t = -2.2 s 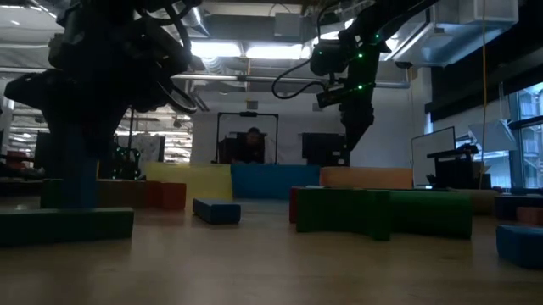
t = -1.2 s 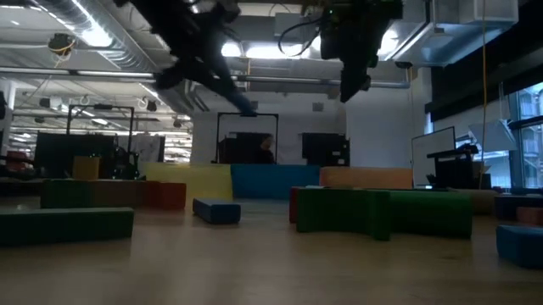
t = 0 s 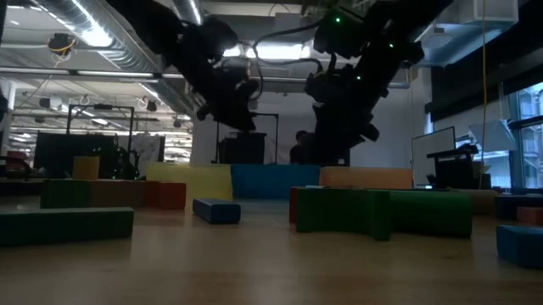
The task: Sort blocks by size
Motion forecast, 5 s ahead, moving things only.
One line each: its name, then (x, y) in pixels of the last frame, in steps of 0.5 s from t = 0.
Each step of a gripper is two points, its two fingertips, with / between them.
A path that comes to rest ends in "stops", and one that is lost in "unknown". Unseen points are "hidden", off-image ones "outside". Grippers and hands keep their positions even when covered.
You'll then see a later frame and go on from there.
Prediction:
robot's left gripper: (250, 130)/(254, 129) (233, 99)/(237, 97) (215, 105)/(219, 104) (163, 74)/(166, 70) (128, 71)/(130, 67) (118, 65)/(121, 60) (46, 108)/(50, 104) (11, 130)/(16, 123) (36, 139)/(49, 132) (74, 149)/(87, 143) (87, 155)/(100, 151)
robot's right gripper: (312, 159)/(322, 163) (308, 186)/(319, 189) (305, 205)/(315, 206) (239, 133)/(247, 138) (205, 121)/(214, 125) (202, 128)/(214, 133) (211, 105)/(223, 109) (231, 87)/(241, 92) (244, 109)/(252, 114) (247, 99)/(253, 104) (269, 66)/(271, 74)

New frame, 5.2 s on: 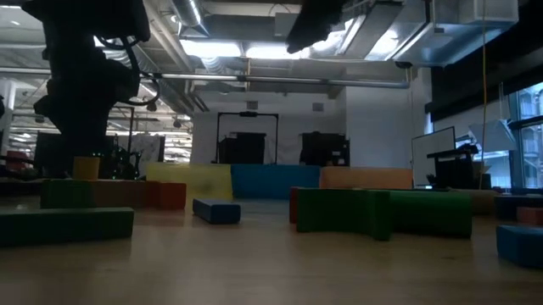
yellow block: (86, 177) (86, 177) (86, 177) (86, 177) (86, 177) (86, 177) (86, 177) (84, 176) (118, 152) (176, 114) (199, 136)
robot's left gripper: (86, 155)/(99, 151) (85, 155)/(98, 151) (85, 155)/(98, 151) (86, 155)/(98, 151) (85, 155)/(98, 151) (84, 162)/(97, 160) (87, 170)/(99, 169) (87, 170)/(94, 169) (90, 142)/(99, 139) (174, 110)/(182, 107) (200, 135)/(208, 135)
robot's right gripper: (290, 43)/(290, 53) (327, 65)/(328, 77) (337, 86)/(339, 98) (334, 82)/(336, 94) (334, 82)/(336, 94) (334, 82)/(336, 94) (334, 82)/(336, 94) (336, 79)/(337, 93) (342, 83)/(341, 97) (363, 107)/(361, 116) (378, 124)/(377, 129)

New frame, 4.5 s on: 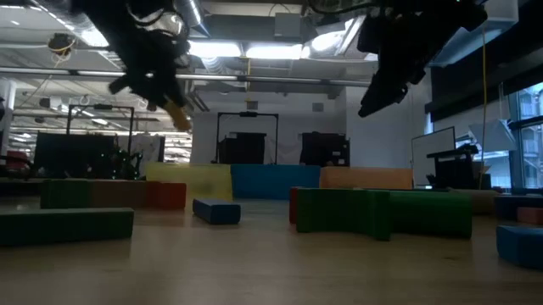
yellow block: (176, 114) (199, 136) (198, 170) (194, 189) stops
robot's left gripper: (174, 110)/(182, 107) (200, 135)/(208, 135) (196, 153)/(204, 155) (194, 149)/(206, 151) (200, 126)/(212, 125) (203, 112)/(214, 109) (207, 110)/(218, 107) (209, 109)/(220, 106) (209, 109)/(220, 106) (209, 109)/(220, 106) (209, 81)/(219, 75)
robot's right gripper: (363, 107)/(361, 116) (378, 124)/(377, 129) (378, 127)/(378, 131) (391, 161)/(389, 160) (393, 197)/(389, 193) (394, 200)/(388, 196) (395, 208)/(387, 201) (391, 206)/(381, 199) (387, 204)/(375, 198) (385, 204)/(372, 197) (387, 212)/(377, 207)

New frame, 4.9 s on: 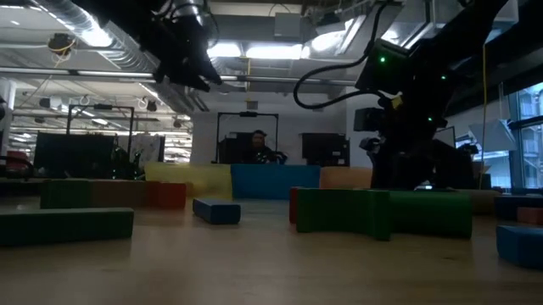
dark blue flat block: hidden (333, 164) (291, 137) hidden hidden hidden hidden hidden hidden hidden hidden
red block: (166, 196) (166, 196) (166, 196) (166, 196) (166, 196) (166, 196) (166, 196) (166, 196) (176, 190) (206, 172) (291, 106)
plain wooden block: (119, 194) (119, 194) (119, 194) (119, 194) (119, 194) (119, 194) (119, 194) (119, 194) (116, 194) (109, 194) (108, 194)
robot's left gripper: (210, 89)/(221, 83) (209, 50)/(215, 36) (197, 54)/(200, 36) (182, 41)/(180, 15) (121, 66)/(121, 35) (142, 70)/(139, 41) (181, 130)/(172, 127) (173, 176)/(156, 178) (170, 203)/(151, 208) (193, 194)/(190, 194) (308, 97)/(309, 96)
robot's right gripper: (386, 211)/(376, 206) (359, 181)/(351, 178) (296, 135)/(296, 131) (286, 161)/(288, 156) (283, 158)/(286, 153) (286, 160)/(291, 151) (286, 137)/(293, 127) (311, 68)/(316, 66) (324, 40)/(324, 43) (354, 21)/(350, 28) (430, 28)/(408, 57)

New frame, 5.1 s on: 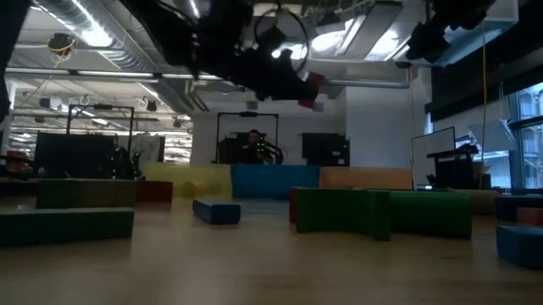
red block: (311, 90) (340, 134) (350, 151) hidden hidden hidden hidden hidden hidden hidden hidden
dark green flat block: hidden hidden hidden hidden hidden hidden hidden (312, 176) (277, 138) hidden hidden
robot's left gripper: (316, 95)/(318, 95) (346, 135)/(349, 135) (346, 139)/(354, 139) (339, 123)/(348, 121) (280, 68)/(285, 60) (230, 77)/(232, 66) (216, 76)/(216, 62) (210, 66)/(210, 50) (201, 59)/(203, 38) (218, 69)/(217, 50) (237, 123)/(221, 114)
robot's right gripper: (428, 29)/(408, 59) (414, 55)/(398, 80) (407, 79)/(393, 99) (392, 98)/(381, 104) (363, 158)/(349, 152) (360, 202)/(343, 195) (358, 209)/(350, 206) (319, 176)/(314, 174) (285, 147)/(284, 142) (288, 154)/(289, 148) (310, 105)/(310, 101)

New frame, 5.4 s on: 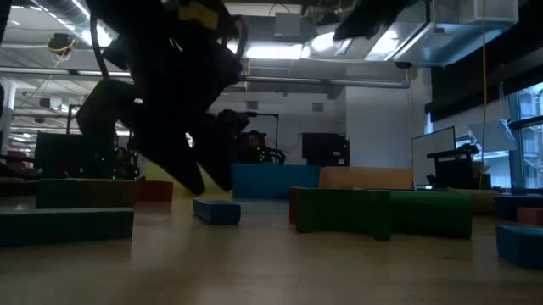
blue flat block: (216, 211) (219, 211) (231, 208) (268, 165) (291, 139) hidden hidden hidden hidden hidden hidden
navy blue block: hidden hidden hidden hidden hidden hidden hidden hidden (348, 150) (356, 149) (360, 169)
robot's left gripper: (226, 189)/(201, 192) (226, 201)/(197, 208) (228, 209)/(217, 211) (296, 148)/(295, 148) (281, 139)/(284, 140) (280, 140)/(286, 140) (266, 116)/(269, 113) (210, 83)/(209, 74) (120, 90)/(116, 78) (56, 67)/(47, 47) outside
robot's right gripper: (337, 33)/(334, 39) outside outside outside (420, 38)/(405, 58) (394, 113)/(376, 124) (404, 197)/(379, 190) (391, 212)/(379, 208) (359, 157)/(351, 153) (367, 154)/(362, 149) (354, 161)/(353, 157)

